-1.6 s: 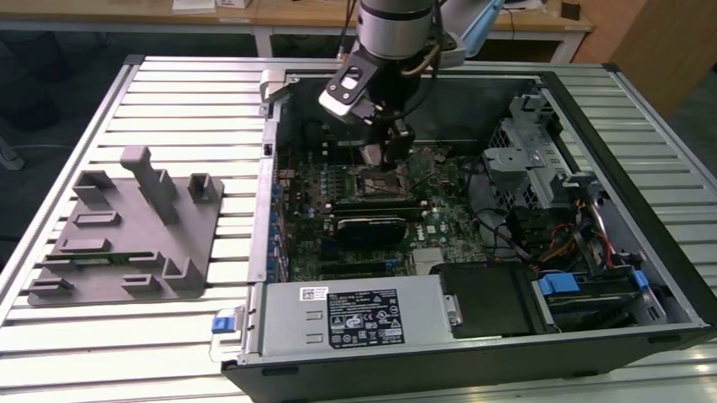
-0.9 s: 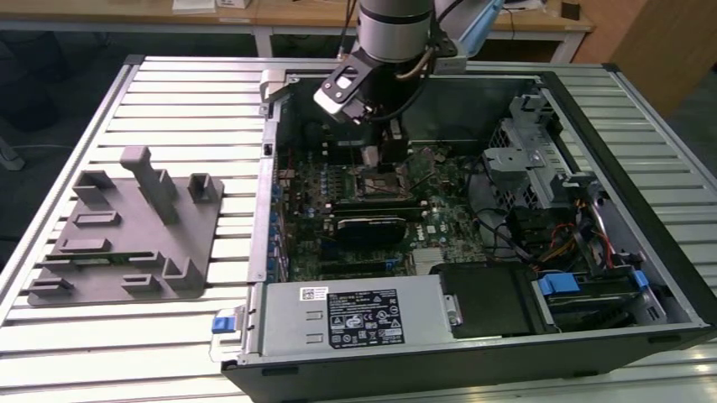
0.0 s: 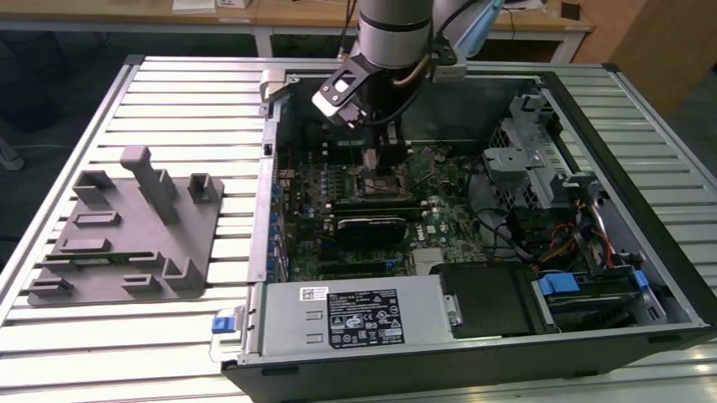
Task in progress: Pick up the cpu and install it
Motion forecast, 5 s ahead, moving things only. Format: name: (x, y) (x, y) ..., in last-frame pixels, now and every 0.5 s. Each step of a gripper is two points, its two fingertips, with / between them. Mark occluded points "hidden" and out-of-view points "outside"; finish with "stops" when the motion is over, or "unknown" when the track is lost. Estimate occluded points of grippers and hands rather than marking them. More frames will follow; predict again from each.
square silver CPU: (380, 162) (380, 164) (381, 167) (381, 169) (382, 172) (382, 174) stops
gripper: (383, 177)/(379, 156) (384, 179)/(381, 158) (386, 182)/(382, 161) (387, 184)/(383, 163) (387, 187)/(383, 166) (387, 188)/(383, 167) stops

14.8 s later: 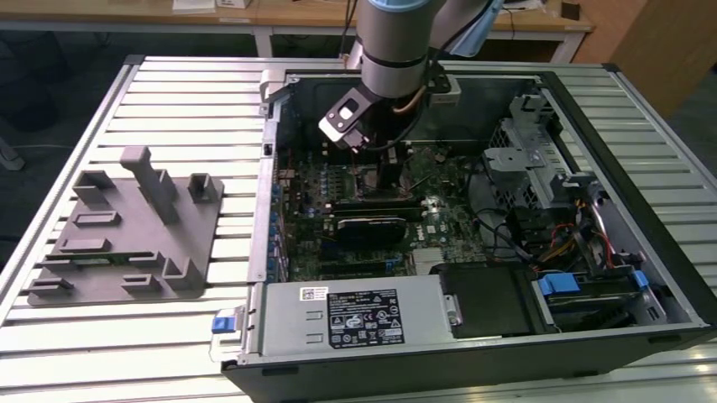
gripper: (383, 191)/(379, 167) (383, 190)/(379, 167) (383, 190)/(379, 167) (383, 190)/(379, 167) (382, 185)/(380, 173) (381, 181)/(380, 178) stops

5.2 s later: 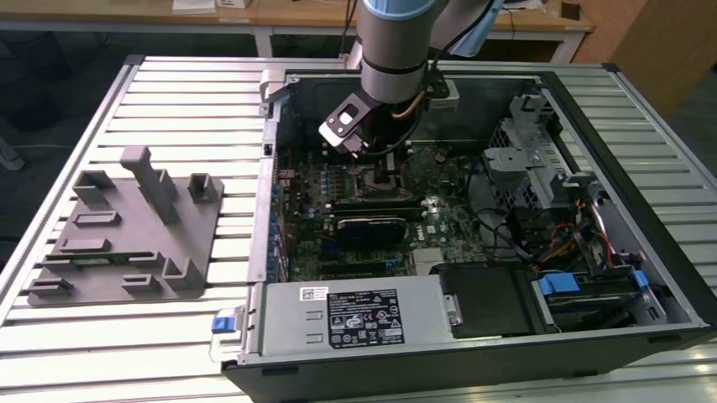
gripper: (380, 183)/(380, 183) (380, 184)/(380, 183) (380, 184)/(380, 183) (380, 182)/(380, 182) (381, 179)/(381, 179) (382, 174)/(382, 173) (383, 167)/(383, 167) (384, 162)/(384, 162) stops

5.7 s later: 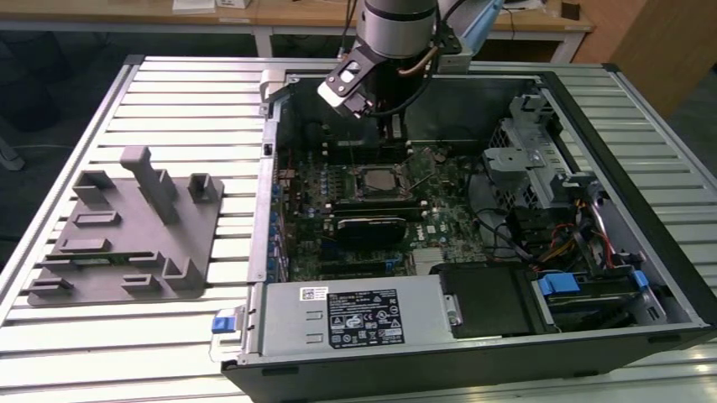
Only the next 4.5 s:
gripper: (385, 157)/(385, 157) (386, 155)/(386, 155) (390, 155)/(390, 155) (398, 155)/(398, 155) (405, 155)/(405, 155) (412, 155)/(412, 154) (420, 155)/(420, 154) (429, 155)/(429, 154) (437, 154)/(437, 154) (444, 154)/(444, 154)

